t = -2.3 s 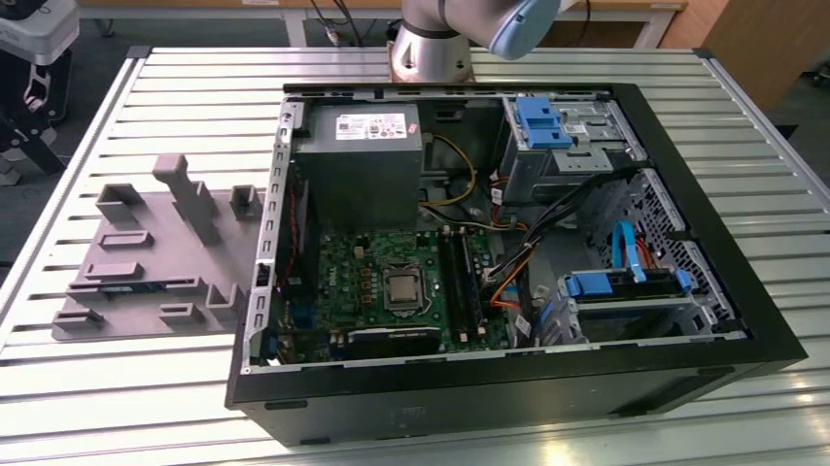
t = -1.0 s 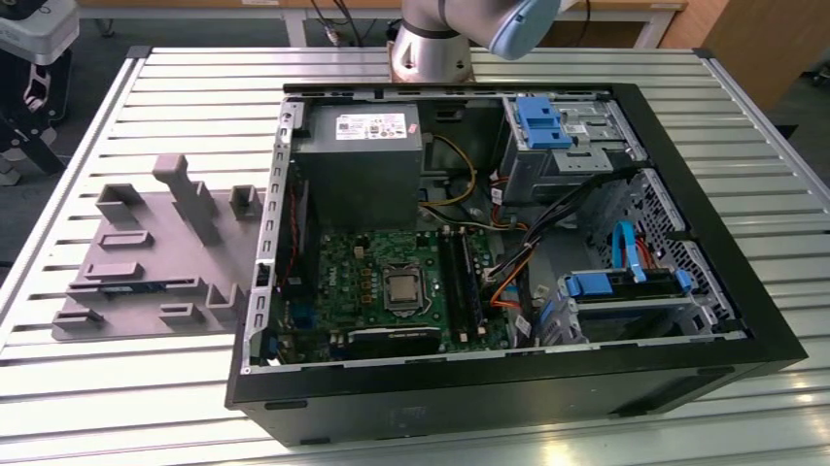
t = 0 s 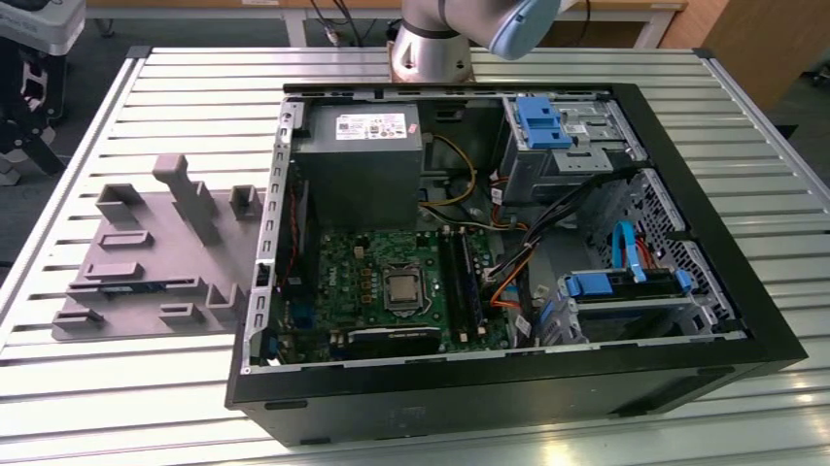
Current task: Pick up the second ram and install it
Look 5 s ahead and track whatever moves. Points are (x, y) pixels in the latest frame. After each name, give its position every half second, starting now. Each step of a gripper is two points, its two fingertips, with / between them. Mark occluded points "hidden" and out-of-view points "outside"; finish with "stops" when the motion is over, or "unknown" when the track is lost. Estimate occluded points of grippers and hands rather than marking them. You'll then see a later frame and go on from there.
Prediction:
gripper: (55, 175)/(54, 175) (54, 176)/(54, 176) (54, 177)/(53, 177) (54, 177)/(53, 178) (54, 178)/(53, 178) (54, 178)/(53, 179) (54, 181)/(53, 181) (54, 183)/(54, 183) (54, 184)/(54, 185) (60, 180)/(53, 195) (71, 178)/(54, 208)

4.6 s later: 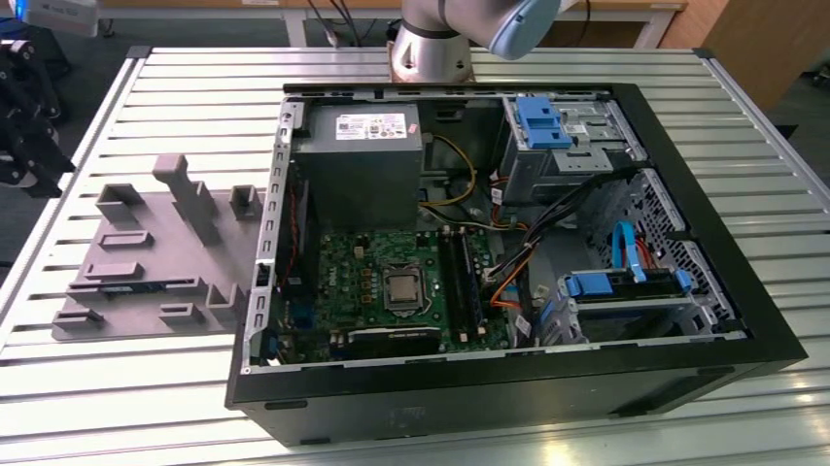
gripper: (63, 179)/(53, 198) (73, 178)/(55, 210) (75, 180)/(56, 213) (76, 181)/(58, 214) (76, 182)/(58, 214) (79, 185)/(61, 217) (84, 193)/(67, 225) (88, 202)/(71, 234) (88, 203)/(71, 236) (89, 204)/(72, 236) (92, 211)/(76, 243)

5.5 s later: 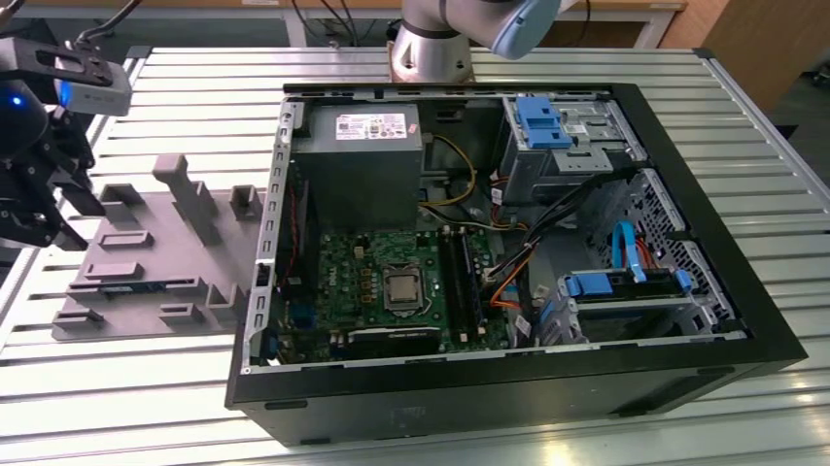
gripper: (96, 219)/(80, 252) (100, 227)/(84, 260) (103, 233)/(87, 265) (104, 234)/(89, 267) (109, 240)/(94, 272) (110, 245)/(95, 277) (109, 246)/(95, 278) (109, 246)/(94, 278) (109, 247)/(94, 279) (109, 249)/(95, 281) (113, 254)/(99, 285)

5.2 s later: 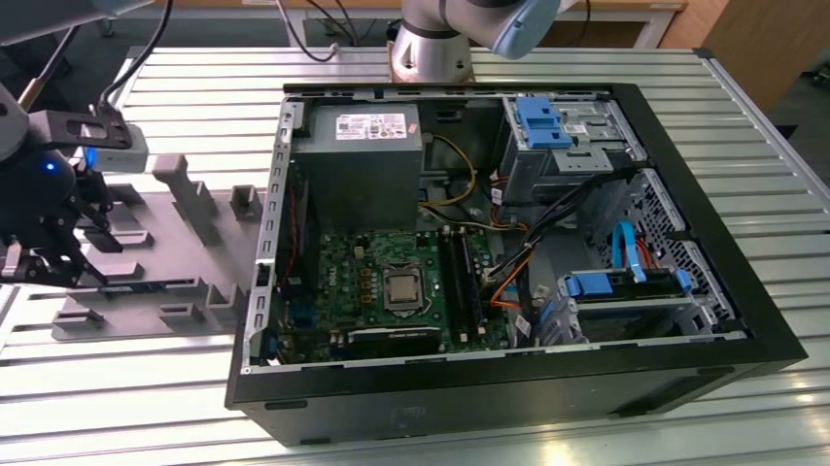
gripper: (114, 256)/(100, 287) (117, 260)/(104, 291) (118, 262)/(105, 293) (118, 262)/(105, 293) (119, 265)/(106, 295) (123, 269)/(110, 299) (125, 272)/(113, 302) (125, 276)/(116, 299) stops

